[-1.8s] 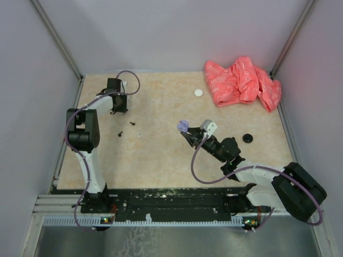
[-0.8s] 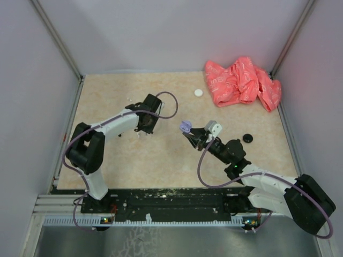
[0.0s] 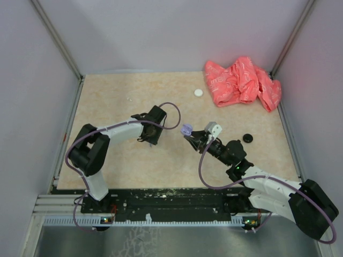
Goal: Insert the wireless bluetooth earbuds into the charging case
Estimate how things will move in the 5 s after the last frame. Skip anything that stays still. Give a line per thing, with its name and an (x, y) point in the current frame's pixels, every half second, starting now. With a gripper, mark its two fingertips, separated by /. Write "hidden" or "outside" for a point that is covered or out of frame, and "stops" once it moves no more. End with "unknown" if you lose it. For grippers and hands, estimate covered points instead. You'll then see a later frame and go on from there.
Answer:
purple charging case: (186, 130) (186, 130) (186, 131) (186, 131) (185, 130) (182, 129) (179, 127) stops
purple earbud: (151, 145) (152, 146) hidden hidden hidden hidden hidden (171, 121) (174, 123) (175, 125) (175, 129)
robot's left gripper: (150, 141)/(155, 143) (150, 142)/(154, 144) (150, 142)/(153, 144) (150, 143)/(152, 144) (148, 129)/(150, 130) (157, 120)/(159, 121) (166, 122)/(167, 124) (172, 119)/(173, 121) (174, 123)/(176, 125) (176, 125)/(177, 127) (175, 127)/(177, 130)
robot's right gripper: (185, 134)/(188, 131) (185, 135)/(187, 132) (185, 136)/(188, 133) (185, 136)/(188, 133) (185, 136)/(187, 133) (180, 137)/(182, 135) (177, 131)/(180, 128) stops

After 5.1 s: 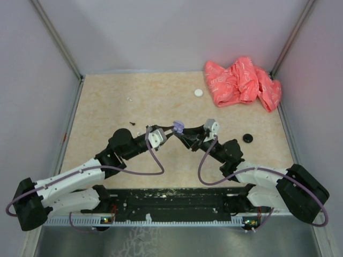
purple charging case: (178, 127) (177, 127) (178, 126) (179, 126) (179, 125) (178, 127) (174, 132) (171, 133) (171, 135) (174, 132) (184, 123)
robot's left gripper: (175, 128)/(177, 131) (173, 126)/(178, 137) (167, 118)/(179, 135) (165, 115)/(179, 130) (159, 113)/(175, 125) (155, 112)/(171, 124) (162, 119)/(170, 135) (171, 128)/(173, 146) (173, 129)/(172, 148) (166, 123)/(171, 141) (135, 110)/(152, 120)
robot's right gripper: (176, 132)/(178, 129) (176, 132)/(178, 129) (176, 131)/(178, 128) (176, 131)/(179, 128) (177, 130)/(179, 127) (176, 132)/(178, 128) (172, 136)/(174, 133) (170, 138)/(172, 134) (170, 138)/(171, 134) (171, 135)/(173, 132) (183, 125)/(185, 124)

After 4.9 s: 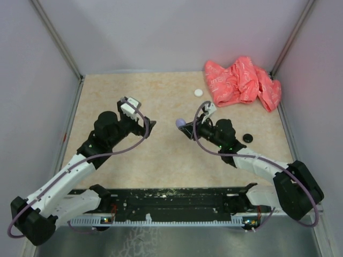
purple charging case: (181, 123) (203, 123) (204, 120) stops
black charging case: (248, 138) hidden (248, 138) (248, 138) (248, 138) (248, 138) (248, 138) (246, 140) (243, 144) (240, 145) (237, 146)
robot's left gripper: (138, 111)/(155, 121) (119, 110)/(138, 116) stops
robot's right gripper: (180, 126)/(183, 125) (203, 125)/(205, 126) (202, 122)/(204, 124) (204, 122)/(209, 126) (214, 121)/(222, 125) (237, 126)/(248, 132) (244, 127)/(254, 134) (241, 129)/(250, 136) (239, 136)/(248, 142) (234, 139)/(244, 144) (233, 144)/(243, 148)

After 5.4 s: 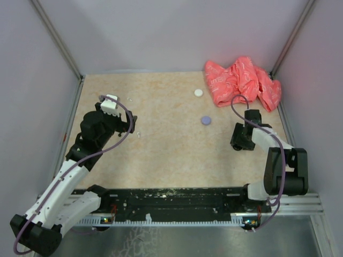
black charging case: (237, 146) (236, 146) (230, 145) (224, 145) hidden (187, 126) (171, 125) (168, 127) (167, 127) (162, 125) (164, 126)
robot's left gripper: (117, 111)/(136, 116) (117, 111)/(136, 116) (117, 111)/(136, 116) (123, 113)/(141, 118) (137, 115)/(152, 120) (150, 118)/(160, 121) (159, 120)/(166, 122) (167, 124)/(171, 126) (168, 125)/(170, 125) (162, 122)/(164, 124) (163, 125)/(165, 127)
robot's right gripper: (232, 145)/(243, 149) (231, 146)/(241, 148) (230, 146)/(240, 148) (217, 145)/(226, 144) (198, 128)/(207, 126) (183, 125)/(191, 120) (167, 129)/(175, 122) (165, 130)/(173, 123) (164, 132)/(173, 123) (165, 133)/(177, 119) (167, 136)/(175, 120)

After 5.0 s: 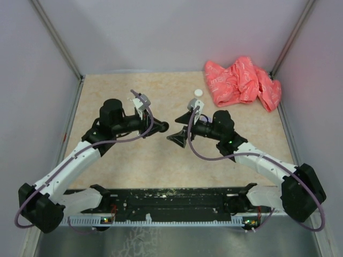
black charging case: (164, 126) (166, 130) (166, 132) (166, 136) (165, 136) (164, 137) (163, 137) (169, 133) (176, 131) (180, 130) (182, 130)
robot's left gripper: (163, 125)/(165, 127) (166, 128)/(167, 131) (167, 130)/(167, 134) (166, 133)/(166, 136) (166, 134)/(166, 137) (163, 127)/(164, 135) (161, 121)/(164, 132) (151, 117)/(159, 129) (134, 125)/(147, 128) (123, 129)/(135, 128) (117, 132)/(126, 129)
robot's right gripper: (167, 136)/(175, 120) (167, 144)/(170, 127) (165, 141)/(166, 132) (164, 139)/(164, 134) (164, 139)/(164, 135) (163, 141)/(163, 137) (163, 141)/(163, 137) (168, 139)/(169, 135) (175, 135)/(177, 131) (179, 135)/(181, 131) (180, 134)/(182, 130)

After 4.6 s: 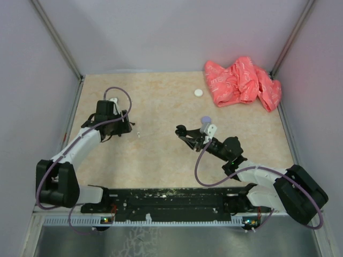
robot's left gripper: (119, 131)/(131, 129) (119, 127)/(128, 126) (130, 117)/(138, 118) (133, 122)/(141, 122) (131, 127)/(139, 127) (131, 125)/(137, 125) (132, 124)/(137, 124) (132, 124)/(137, 124) (132, 124)/(136, 125) (133, 125)/(135, 125) (137, 120)/(139, 121)

